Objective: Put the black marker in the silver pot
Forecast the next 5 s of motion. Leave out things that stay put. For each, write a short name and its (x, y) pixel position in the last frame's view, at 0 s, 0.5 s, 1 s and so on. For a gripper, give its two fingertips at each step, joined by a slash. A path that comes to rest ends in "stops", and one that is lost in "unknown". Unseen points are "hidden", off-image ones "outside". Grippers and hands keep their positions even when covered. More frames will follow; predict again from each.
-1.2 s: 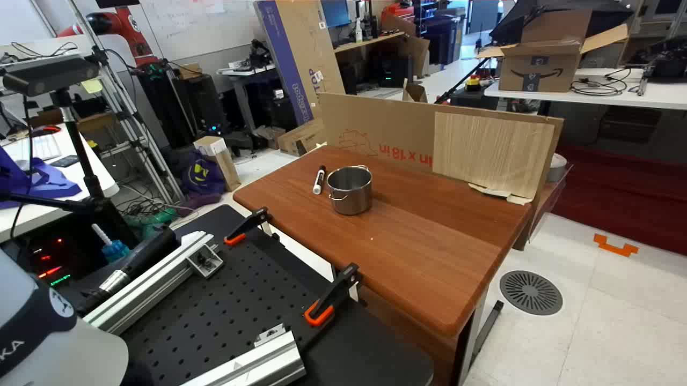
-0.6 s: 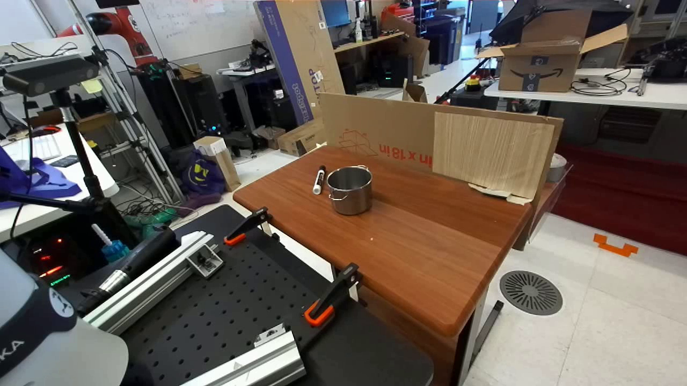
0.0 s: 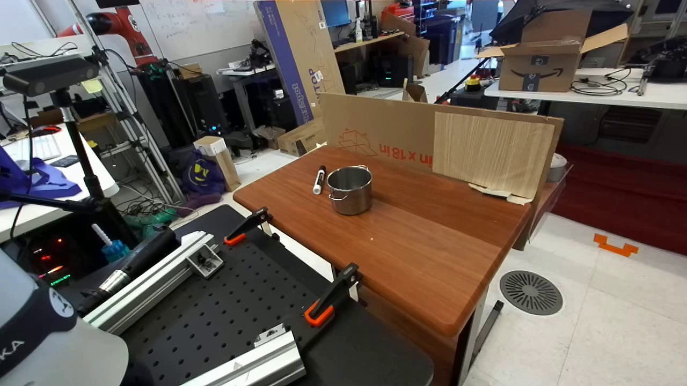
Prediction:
gripper: outside outside/(389, 6) (432, 35)/(381, 56) (400, 73)/(357, 88) (373, 115)/(334, 125) (352, 139)/(316, 146) (341, 158)/(306, 163) (340, 173)/(306, 178) (334, 175)/(309, 180) (330, 178)/(323, 180) (333, 173)/(326, 175)

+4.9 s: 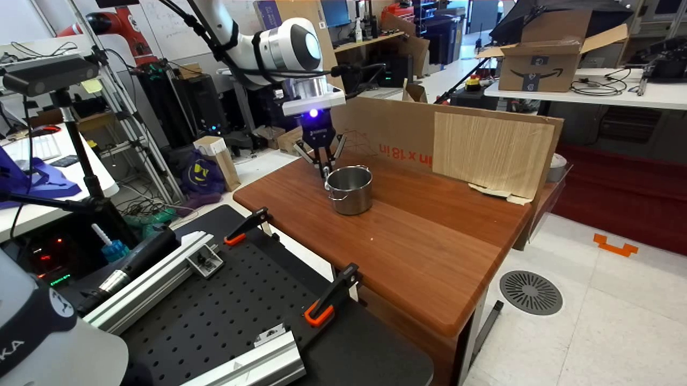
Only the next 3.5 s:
black and white marker: (326, 175) (329, 160) (334, 146) (343, 146) (346, 154) (348, 162) (349, 170) (348, 180)
gripper: (332, 175)/(325, 177) (335, 161)/(328, 163) (339, 141)/(332, 144) (350, 141)/(342, 144) (349, 151)/(342, 154) (351, 159)/(344, 162) (358, 159)/(340, 165) (366, 151)/(330, 165)

